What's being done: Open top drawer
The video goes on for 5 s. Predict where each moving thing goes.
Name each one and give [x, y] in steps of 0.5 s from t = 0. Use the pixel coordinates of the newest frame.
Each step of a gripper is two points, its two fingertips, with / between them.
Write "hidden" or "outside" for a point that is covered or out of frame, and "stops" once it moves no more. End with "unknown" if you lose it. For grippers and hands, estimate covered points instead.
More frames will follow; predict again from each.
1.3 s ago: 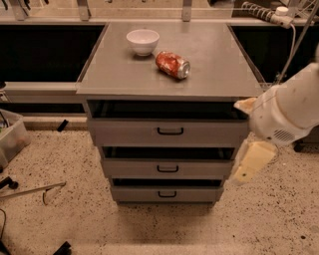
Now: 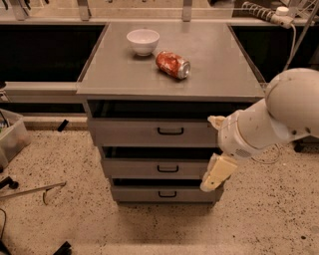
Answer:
robot gripper with yellow fingers: [208, 119]/[204, 190] [191, 116]/[189, 182] [173, 113]/[174, 173] [175, 111]/[177, 173] [176, 110]/[178, 170] [182, 109]/[183, 165] [187, 109]/[187, 163] [189, 111]/[189, 164] [191, 113]/[190, 164] [189, 116]/[189, 168] [193, 110]/[191, 161]

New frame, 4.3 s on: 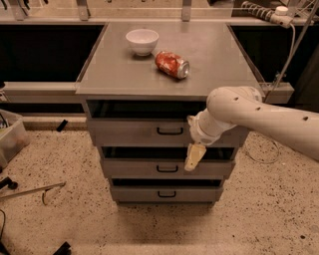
grey drawer with black handle: [169, 126] [169, 126] [169, 126] [169, 126] [169, 127] [170, 128] [170, 129] [170, 132] stops
robot gripper with yellow fingers: [188, 118]/[188, 170] [191, 112]/[190, 163] [195, 106]/[193, 156] [196, 111]/[195, 161] [197, 116]/[197, 166] [198, 119]/[198, 169] [197, 122]/[199, 174] [200, 129]/[202, 181] [201, 133]/[204, 191] [200, 129]/[202, 186] [199, 119]/[201, 178]

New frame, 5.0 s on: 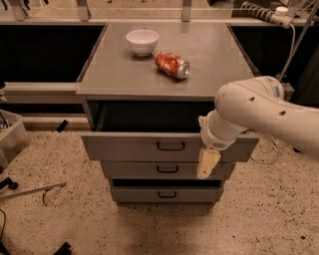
grey drawer with black handle: [170, 133] [170, 133] [170, 133] [170, 135] [170, 137] [170, 140] [170, 140] [171, 147] [171, 154] [172, 160] [172, 167]
robot gripper with yellow fingers: [199, 119]/[201, 178] [196, 121]/[198, 177] [193, 125]/[195, 179] [193, 127]/[196, 182] [192, 133]/[197, 188] [192, 138]/[198, 193] [193, 139]/[200, 196] [195, 153]/[201, 214] [196, 164]/[204, 229] [198, 175]/[208, 242] [199, 185]/[213, 253]

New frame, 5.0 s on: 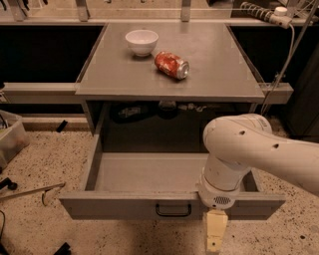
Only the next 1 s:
robot gripper with yellow fingers: [199, 185]/[213, 253] [199, 188]/[213, 253] [199, 195]/[215, 253]

